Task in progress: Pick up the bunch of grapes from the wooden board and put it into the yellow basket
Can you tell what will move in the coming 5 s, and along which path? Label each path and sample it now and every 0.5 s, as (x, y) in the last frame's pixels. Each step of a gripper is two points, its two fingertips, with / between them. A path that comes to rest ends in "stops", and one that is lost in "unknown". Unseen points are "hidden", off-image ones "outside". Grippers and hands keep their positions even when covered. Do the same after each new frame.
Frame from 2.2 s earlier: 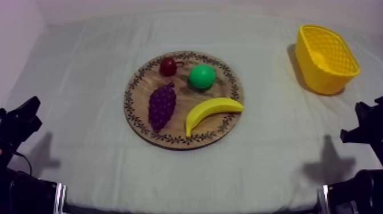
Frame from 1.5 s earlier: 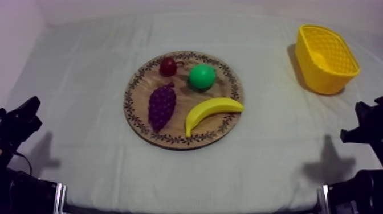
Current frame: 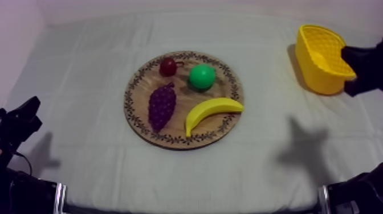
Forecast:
robot's right gripper: (347, 55)/(347, 55) (309, 3)/(309, 3) outside outside (167, 22)/(167, 22) (168, 62)/(168, 61) (164, 77)/(166, 77) (137, 84)/(186, 71) (141, 93)/(187, 79) (144, 107)/(186, 93) (144, 108)/(184, 95)

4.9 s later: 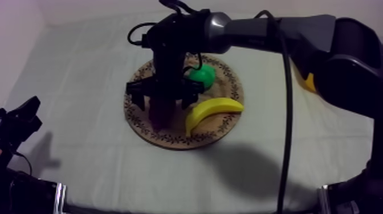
purple bunch of grapes: (162, 107) (162, 107) (162, 104) (162, 99) (183, 53) (250, 5) (306, 2) (341, 14) (344, 38) (329, 54) (323, 63)
robot's right gripper: (145, 109)/(184, 96) (144, 107)/(184, 95) (151, 105)/(178, 97) (152, 99)/(179, 91) (175, 46)/(204, 43) outside outside (341, 2)/(361, 5) (336, 35)/(355, 37) (319, 49)/(337, 50) (315, 47)/(342, 48)

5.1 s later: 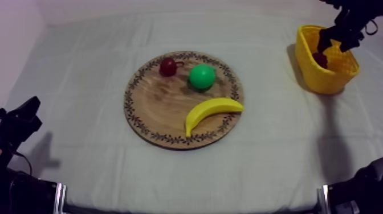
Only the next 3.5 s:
robot's right gripper: (318, 45)/(344, 46) (340, 34)/(365, 35) (351, 36)/(374, 36) (347, 63)/(366, 60) (350, 94)/(356, 93) (349, 111)/(349, 111) (352, 108)/(353, 108) (351, 108)/(352, 108)

